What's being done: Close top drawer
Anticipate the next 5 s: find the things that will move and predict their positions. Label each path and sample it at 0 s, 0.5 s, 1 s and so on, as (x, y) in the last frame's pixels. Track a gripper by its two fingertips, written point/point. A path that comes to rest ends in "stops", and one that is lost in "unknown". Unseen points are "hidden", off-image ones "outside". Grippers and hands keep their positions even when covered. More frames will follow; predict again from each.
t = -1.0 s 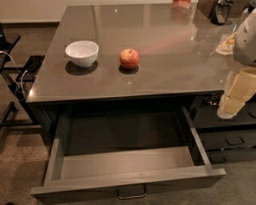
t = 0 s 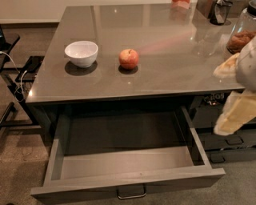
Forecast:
white gripper with yellowish fingers: (214, 74)/(218, 132) (205, 103)/(208, 141) (196, 132)/(198, 150) (189, 153)/(189, 159) (184, 160)/(185, 165) (180, 167)/(181, 173) (176, 177)/(177, 182) (173, 183)/(174, 188) (172, 184)/(172, 189) stops

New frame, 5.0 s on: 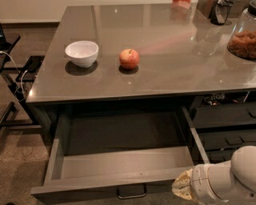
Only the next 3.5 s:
dark gray drawer with metal handle: (127, 153) (127, 151) (126, 144) (125, 137) (124, 133) (123, 130) (122, 129) (122, 128)
white gripper with yellowish fingers: (172, 186)/(173, 191) (172, 180)/(174, 194) (170, 164)/(180, 203) (157, 153)/(160, 171) (153, 143)/(153, 151) (152, 135)/(152, 143) (152, 129)/(153, 149) (152, 126)/(153, 154)

